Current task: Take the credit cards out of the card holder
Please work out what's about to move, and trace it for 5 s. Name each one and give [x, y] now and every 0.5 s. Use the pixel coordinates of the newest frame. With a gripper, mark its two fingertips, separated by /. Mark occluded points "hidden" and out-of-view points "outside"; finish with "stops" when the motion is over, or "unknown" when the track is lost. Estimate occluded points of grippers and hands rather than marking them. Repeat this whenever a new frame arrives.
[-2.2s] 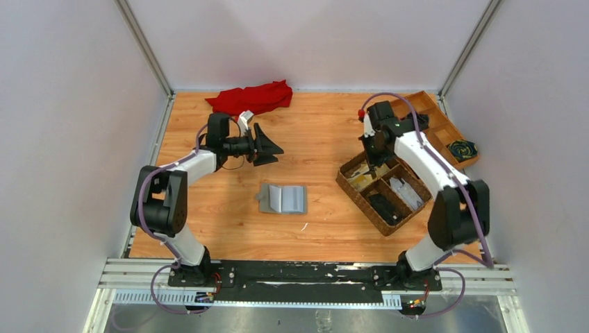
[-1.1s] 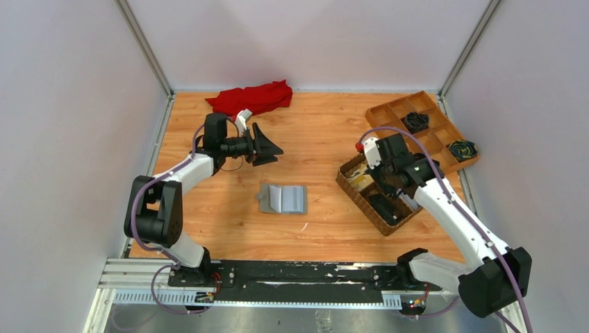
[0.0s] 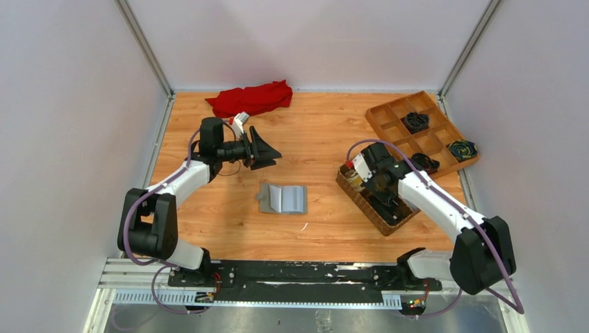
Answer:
robot's left gripper: [277, 162]/[282, 155] [277, 163]/[282, 156] [277, 163]/[282, 156] [280, 167]/[285, 160] [280, 192]/[287, 185] [276, 200]/[283, 194] [275, 201]/[282, 195] [275, 201]/[282, 195] [275, 193]/[282, 187] [266, 189]/[276, 184] [272, 187]/[282, 184]
robot's right gripper: [386, 196]/[386, 196] [381, 200]/[384, 195] [379, 195]/[385, 187] [361, 169]/[370, 163] [300, 185]/[306, 184] [292, 193]/[298, 193] [290, 197]/[295, 197] [286, 198]/[291, 199] [285, 195]/[290, 195] [288, 195]/[293, 195] [290, 196]/[296, 197]

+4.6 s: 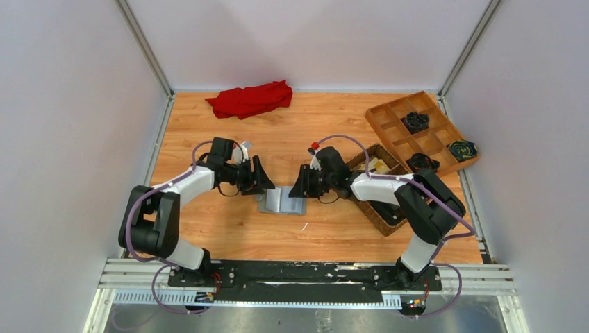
robot's left gripper: [265, 192]/[275, 187] [273, 189]/[283, 186] [269, 199]/[279, 196] [268, 202]/[279, 198] [269, 201]/[279, 197] [268, 200]/[279, 197] [263, 193]/[274, 189] [264, 195]/[274, 190] [264, 195]/[273, 192] [258, 197]/[266, 193] [252, 199]/[261, 196]
robot's right gripper: [288, 196]/[294, 196] [290, 196]/[296, 197] [290, 197]/[296, 198] [290, 199]/[296, 200] [287, 199]/[292, 199] [283, 196]/[288, 197] [282, 193]/[285, 193] [280, 192]/[280, 192] [272, 190]/[275, 190] [267, 193]/[269, 193] [267, 196]/[269, 196]

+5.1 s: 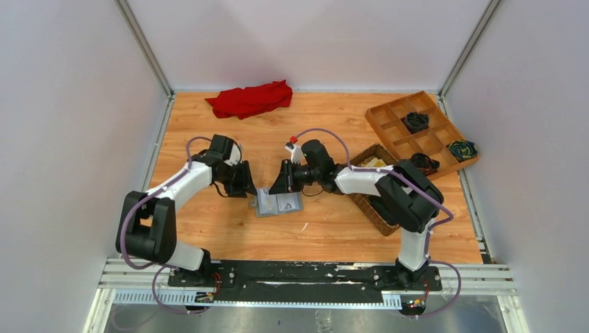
first white credit card: [267, 201] [267, 201] [267, 201] [266, 201] [265, 201] [266, 202] [266, 202] [267, 202] [271, 200] [281, 196] [313, 182]
robot's left gripper: [248, 196]/[257, 193] [259, 190]/[267, 186] [257, 199]/[264, 196] [256, 199]/[264, 195] [260, 189]/[268, 186] [258, 200]/[266, 195] [258, 200]/[265, 195] [261, 198]/[268, 194] [260, 198]/[267, 193] [260, 198]/[267, 194] [255, 198]/[263, 195]
robot's right gripper: [269, 193]/[271, 193] [274, 193]/[278, 193] [274, 195]/[279, 195] [273, 197]/[279, 197] [273, 195]/[278, 196] [272, 195]/[278, 196] [272, 198]/[278, 199] [271, 200]/[275, 200] [276, 201]/[276, 201] [284, 198]/[284, 198] [314, 182]/[314, 182]

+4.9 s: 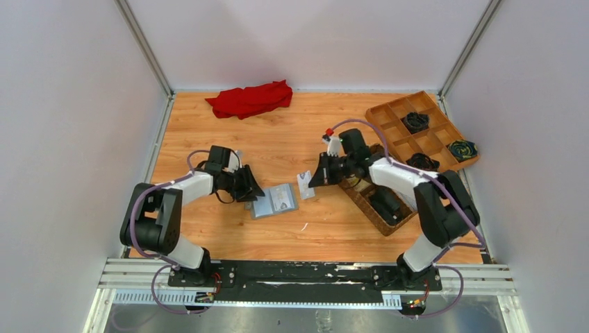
first white credit card: [306, 185] [365, 168] [402, 176] [402, 183] [403, 189] [405, 195] hidden hidden hidden hidden hidden
robot's left gripper: [256, 198]/[264, 194] [251, 187]/[260, 184] [251, 187]/[259, 183] [251, 188]/[260, 185] [252, 187]/[261, 184] [253, 185]/[261, 182] [253, 185]/[262, 181] [265, 192]/[273, 188] [260, 200]/[268, 194] stops
robot's right gripper: [309, 185]/[309, 185] [370, 167]/[370, 167] [411, 172]/[411, 172] [411, 181]/[411, 181] [409, 187]/[409, 187] [400, 192]/[408, 189] [400, 165]/[411, 161] [318, 176]/[327, 173] [285, 200]/[292, 200] [280, 200]/[286, 201] [276, 201]/[282, 201]

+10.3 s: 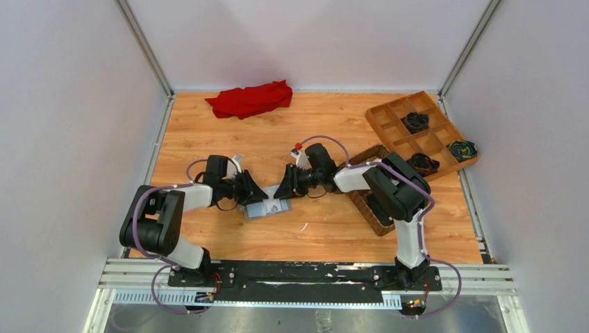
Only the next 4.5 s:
grey card holder: [267, 202] [269, 202] [273, 195] stops
robot's left gripper: [266, 199]/[268, 197] [267, 199]/[268, 199] [273, 189]/[278, 187] [271, 194]/[276, 190] [270, 193]/[274, 190] [270, 193]/[274, 190] [271, 192]/[273, 190] [271, 192]/[271, 192] [264, 193]/[264, 193] [261, 190]/[261, 190]
robot's right gripper: [273, 198]/[278, 199] [277, 197]/[281, 198] [283, 191]/[288, 192] [283, 191]/[288, 192] [284, 187]/[288, 188] [283, 188]/[288, 189] [281, 189]/[285, 190] [281, 189]/[285, 190] [281, 189]/[285, 190] [287, 189]/[292, 189]

